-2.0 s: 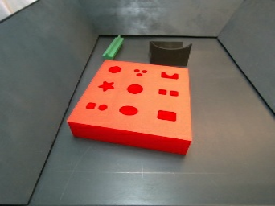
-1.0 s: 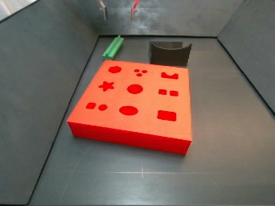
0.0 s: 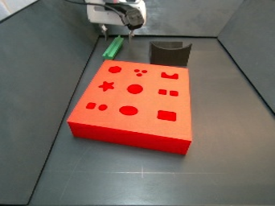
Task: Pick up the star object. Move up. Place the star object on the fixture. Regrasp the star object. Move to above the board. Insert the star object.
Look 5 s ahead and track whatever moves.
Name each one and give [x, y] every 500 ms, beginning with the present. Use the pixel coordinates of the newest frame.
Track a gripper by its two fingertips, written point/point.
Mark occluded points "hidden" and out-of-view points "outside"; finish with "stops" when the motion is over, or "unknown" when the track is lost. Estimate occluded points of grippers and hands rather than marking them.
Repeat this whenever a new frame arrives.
green star-shaped peg: [113, 48] [113, 48] [113, 48] [111, 48] [110, 42] [110, 31] [108, 18] [108, 5] [117, 5] [132, 14] [147, 20]
gripper: [130, 42]/[109, 40] [124, 44]/[115, 43] [124, 44]/[115, 43] [123, 44]/[114, 43] [122, 39]/[113, 38] [122, 28]/[113, 27] [122, 15]/[112, 14] outside [130, 2]/[118, 2] [143, 11]/[130, 11] [157, 15]/[143, 15]

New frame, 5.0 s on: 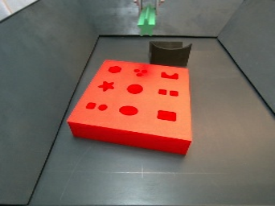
green star-shaped peg: [147, 20] [160, 6] [171, 0] [178, 0] [175, 18] [173, 34] [172, 43] stops
gripper: [157, 15]/[143, 15] [166, 5]/[153, 6] [172, 3]/[160, 3] [178, 6]/[166, 6] [175, 31]/[163, 31] [174, 48]/[163, 48] [180, 53]/[157, 52] [184, 36]/[159, 35] [189, 20]/[162, 18] outside outside

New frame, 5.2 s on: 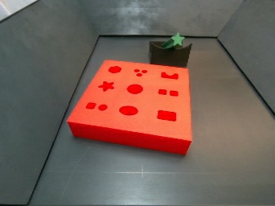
green star-shaped peg: [172, 42] [172, 42] [172, 42] [172, 42] [172, 42] [172, 42] [172, 42] hidden hidden [177, 20] [183, 0]
gripper: outside outside outside outside outside outside [190, 23]/[161, 23] [187, 42]/[160, 42] [180, 46]/[168, 46] [187, 24]/[175, 23] [196, 0]/outside

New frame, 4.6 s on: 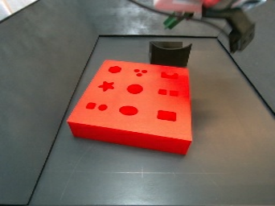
green star-shaped peg: [177, 18] [183, 0] hidden hidden hidden [139, 0] [132, 1] [124, 9] [117, 19] [111, 30] [110, 35]
gripper: [189, 20]/[176, 19] outside outside outside outside outside outside outside [112, 19]/[91, 15] [112, 22]/[94, 18] [116, 28]/[100, 23]

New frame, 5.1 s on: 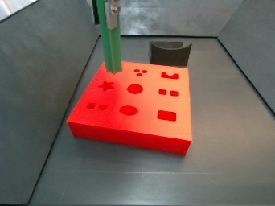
green star-shaped peg: [110, 36] [110, 37] [113, 47] [112, 50] [107, 53] [101, 54] [100, 55] [102, 61] [105, 68] [106, 70] [107, 73]
gripper: [116, 28]/[100, 24] [115, 30]/[99, 25] [118, 43]/[104, 37] [116, 45]/[102, 39] [113, 49]/[100, 43] [103, 50]/[90, 43] [103, 50]/[90, 44] [102, 54]/[89, 47] [107, 64]/[96, 58] [110, 72]/[99, 65] [110, 72]/[99, 65]

